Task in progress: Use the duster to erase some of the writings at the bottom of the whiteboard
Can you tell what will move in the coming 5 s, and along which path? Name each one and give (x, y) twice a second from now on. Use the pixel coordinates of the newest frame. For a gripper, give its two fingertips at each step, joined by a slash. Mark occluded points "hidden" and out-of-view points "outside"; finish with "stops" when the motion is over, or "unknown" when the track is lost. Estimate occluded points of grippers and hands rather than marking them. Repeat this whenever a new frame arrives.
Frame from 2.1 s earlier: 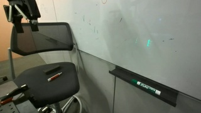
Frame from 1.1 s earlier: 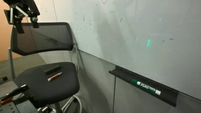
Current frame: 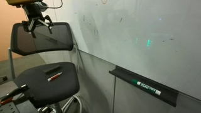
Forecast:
gripper: (51, 34)/(36, 38) (58, 39)/(43, 41) (62, 42)/(48, 44) (62, 41)/(48, 44) (62, 46)/(49, 48) (62, 57)/(50, 59) (59, 63)/(47, 63) (58, 64)/(48, 63) (59, 68)/(50, 67) (58, 70)/(49, 68) (53, 71)/(44, 70)

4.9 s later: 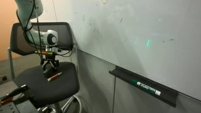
black whiteboard duster: (50, 72) (44, 72) stops
gripper: (54, 71)/(45, 70) (50, 69)/(40, 69) (51, 68)/(40, 68) (49, 69)/(38, 69) (50, 69)/(38, 71) (49, 70)/(37, 72) (47, 69)/(35, 71) (49, 68)/(37, 69) (49, 70)/(37, 71) (48, 72)/(36, 73) (46, 74)/(38, 74)

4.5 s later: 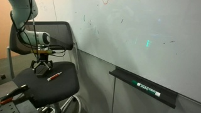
black whiteboard duster: (44, 72) (43, 72) (42, 72) (43, 69) (50, 63) (56, 58) (60, 51) (64, 42) (65, 32) (67, 22) (67, 15)
gripper: (48, 73)/(36, 73) (46, 74)/(38, 74) (46, 74)/(38, 74) (47, 71)/(39, 71) (54, 64)/(47, 65) (60, 59)/(53, 60) (64, 54)/(58, 54) (67, 45)/(62, 45) (70, 35)/(66, 35) (72, 26)/(67, 25) (68, 19)/(64, 19)

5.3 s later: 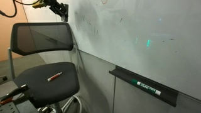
black whiteboard duster: (65, 13) (68, 13) (73, 17) (77, 21) (79, 24) (84, 27) (88, 25) (86, 20) (85, 14) (82, 10) (80, 7)
gripper: (67, 17)/(63, 17) (70, 17)/(66, 17) (74, 21)/(70, 21) (78, 25)/(75, 24) (81, 28)/(78, 28) (85, 31)/(82, 30) (90, 31)/(88, 30) (91, 28)/(88, 27) (88, 20)/(85, 20) (84, 14)/(81, 14) (81, 11)/(78, 11)

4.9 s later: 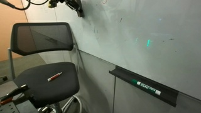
black whiteboard duster: (80, 7) (79, 6) (84, 12) (84, 9) (84, 5) (85, 3) (86, 8) (88, 14) (90, 16) (90, 9) (89, 6)
gripper: (82, 12)/(79, 12) (82, 10)/(79, 11) (85, 17)/(83, 17) (85, 15)/(83, 15) (85, 7)/(84, 7) (86, 8)/(85, 8) (88, 19)/(86, 19) (90, 24)/(89, 24) (90, 21)/(90, 21) (91, 14)/(91, 14) (89, 11)/(89, 11)

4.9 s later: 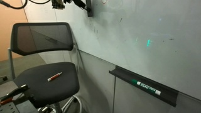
black whiteboard duster: (89, 5) (87, 8) (86, 12) (87, 15) (88, 15) (90, 12) (90, 9) (88, 17) (85, 32) (76, 46) (66, 57)
gripper: (90, 11)/(90, 11) (88, 12)/(87, 12) (88, 17)/(87, 17) (87, 21)/(87, 21) (89, 21)/(89, 21) (91, 17)/(91, 17) (91, 13)/(92, 13) (90, 21)/(90, 21) (87, 37)/(86, 36) (77, 50)/(75, 49) (67, 60)/(63, 60)

